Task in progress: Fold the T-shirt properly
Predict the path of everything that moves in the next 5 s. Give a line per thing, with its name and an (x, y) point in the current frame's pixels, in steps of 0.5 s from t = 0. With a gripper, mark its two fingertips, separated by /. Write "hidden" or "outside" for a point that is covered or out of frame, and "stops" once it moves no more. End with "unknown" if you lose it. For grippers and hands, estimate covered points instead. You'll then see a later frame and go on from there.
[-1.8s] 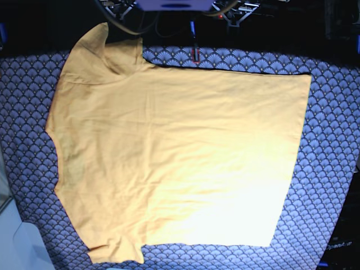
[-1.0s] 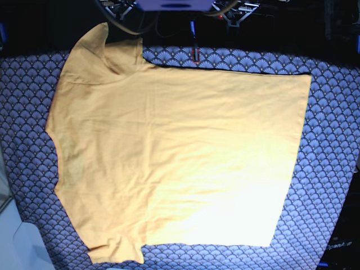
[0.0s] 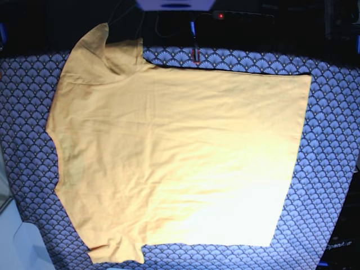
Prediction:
robot's left gripper: outside outside outside (274, 31)/(274, 31) (292, 62)/(286, 61) (295, 64)/(287, 63) (297, 66)/(289, 65) (302, 66)/(294, 64) stops
robot's right gripper: outside outside outside (85, 4)/(84, 4) (98, 48)/(97, 48) (84, 54)/(81, 55) (74, 47)/(65, 46) (71, 43)/(63, 42) (73, 53)/(64, 52) (72, 60)/(63, 58) (80, 59)/(72, 58)

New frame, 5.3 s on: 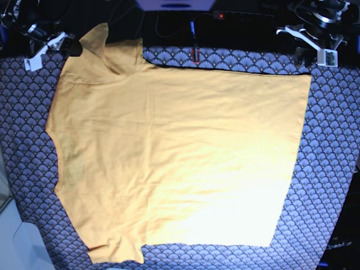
robot's left gripper: (302, 66)/(294, 64) (302, 66)/(294, 65) (308, 65)/(300, 64) (308, 67)/(300, 66) (308, 70)/(300, 69) (308, 69)/(300, 68) (308, 69)/(300, 68) (308, 70)/(300, 69) (308, 72)/(300, 71) stops
robot's right gripper: (80, 52)/(74, 52) (82, 43)/(76, 42) (81, 43)/(76, 42) (80, 42)/(76, 42) (80, 41)/(76, 41) (85, 44)/(70, 44) (83, 47)/(68, 46) (84, 46)/(69, 45) (92, 45)/(77, 45) (90, 47)/(81, 47) (83, 48)/(83, 48)

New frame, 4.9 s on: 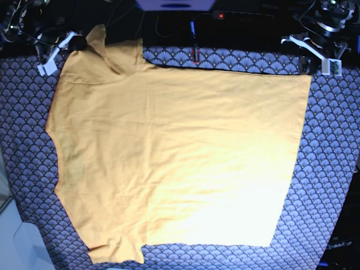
yellow T-shirt: (169, 151) (169, 151) (169, 151) (169, 151) (169, 151) (169, 151) (169, 151) (169, 151) (169, 152) (169, 156) (169, 159)
robot's left gripper: (307, 73)/(299, 72) (308, 74)/(300, 73) (331, 75)/(323, 75) (332, 73)/(317, 74) (320, 86)/(306, 87) (313, 83)/(299, 85) (304, 82)/(303, 82) (304, 79)/(303, 79) (315, 96)/(314, 96) (317, 109)/(316, 109) (307, 118)/(306, 118)
robot's right gripper: (84, 48)/(82, 48) (83, 48)/(83, 48) (78, 64)/(78, 65) (79, 66)/(78, 66) (79, 66)/(79, 67) (80, 66)/(79, 66) (79, 67)/(79, 67) (78, 69)/(77, 69) (71, 83)/(70, 83) (62, 101)/(62, 101) (57, 119)/(57, 119)

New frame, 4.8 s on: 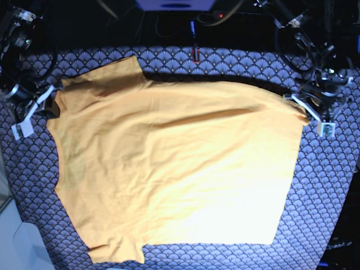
robot's right gripper: (58, 115)/(57, 115) (59, 107)/(58, 107) (68, 95)/(57, 97) (74, 98)/(62, 101) (80, 94)/(68, 97) (84, 88)/(75, 90) (75, 92)/(74, 92) (70, 109)/(70, 109) (67, 121)/(66, 121) (64, 91)/(60, 91) (78, 89)/(67, 90)

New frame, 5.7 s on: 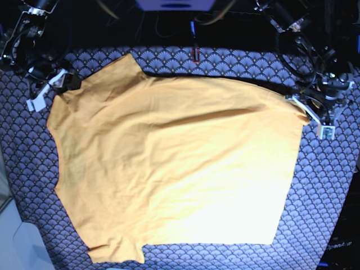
yellow T-shirt: (169, 158) (169, 159) (169, 160) (169, 164) (169, 172) (168, 180) (168, 182) stops
robot's left gripper: (309, 118)/(308, 118) (309, 118)/(308, 118) (309, 119)/(308, 119) (312, 137)/(311, 137) (314, 154)/(313, 153) (302, 168)/(302, 168) (289, 186)/(288, 185) (279, 192)/(278, 191) (288, 191)/(287, 191) (289, 183)/(288, 182) (298, 189)/(297, 189)
robot's right gripper: (79, 86)/(69, 86) (81, 92)/(74, 92) (72, 107)/(71, 107) (83, 124)/(82, 124) (82, 154)/(81, 154) (77, 167)/(76, 168) (85, 183)/(84, 184) (89, 197)/(88, 198) (85, 196)/(85, 197) (87, 203)/(86, 204) (87, 203)/(86, 203)

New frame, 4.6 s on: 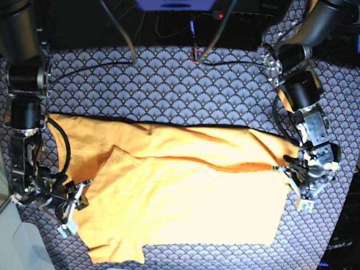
robot's left gripper: (292, 186)/(291, 186) (296, 189)/(295, 189) (310, 189)/(304, 189) (308, 190)/(301, 190) (313, 188)/(299, 188) (311, 191)/(295, 189) (314, 178)/(299, 176) (300, 159)/(284, 157) (309, 141)/(292, 142) (315, 149)/(299, 152) (303, 150)/(288, 153)
robot's right gripper: (87, 203)/(86, 203) (87, 203)/(86, 203) (87, 203)/(86, 203) (86, 212)/(85, 212) (87, 212)/(86, 212) (90, 207)/(83, 211) (90, 181)/(75, 189) (73, 158)/(60, 163) (70, 149)/(55, 155) (73, 149)/(59, 156) (74, 145)/(59, 152)

